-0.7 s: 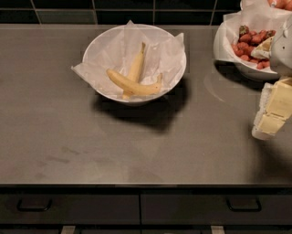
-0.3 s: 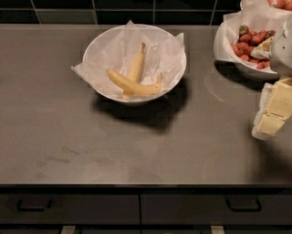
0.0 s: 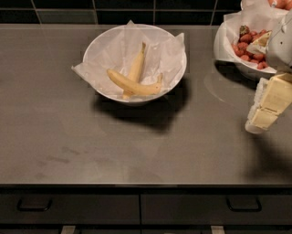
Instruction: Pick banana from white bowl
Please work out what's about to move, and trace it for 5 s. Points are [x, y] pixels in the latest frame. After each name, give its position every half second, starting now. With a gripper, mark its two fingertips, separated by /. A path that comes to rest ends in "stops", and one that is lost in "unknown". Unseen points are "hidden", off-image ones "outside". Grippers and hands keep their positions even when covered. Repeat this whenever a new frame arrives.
robot gripper: [252, 129]/[248, 49] [217, 103]/[210, 33] [187, 87]/[179, 25] [169, 80]/[159, 22] [164, 78]/[160, 22] [152, 71]/[154, 21] [144, 68]/[149, 23] [140, 68]/[145, 26] [134, 76]/[140, 35] [128, 86]/[135, 47] [126, 91]/[135, 56]

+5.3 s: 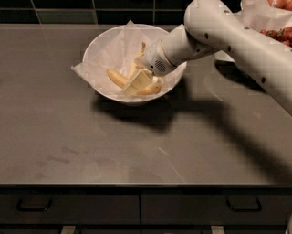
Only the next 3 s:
curved yellow banana: [134, 86] [134, 86] [135, 85] [137, 76] [135, 64] [143, 62] [152, 61]
robot gripper: [125, 93]/[135, 61] [124, 92]/[130, 70] [125, 91]/[129, 77] [128, 83]/[132, 69] [129, 71]/[133, 57] [138, 71]/[142, 55] [148, 71]/[152, 53]

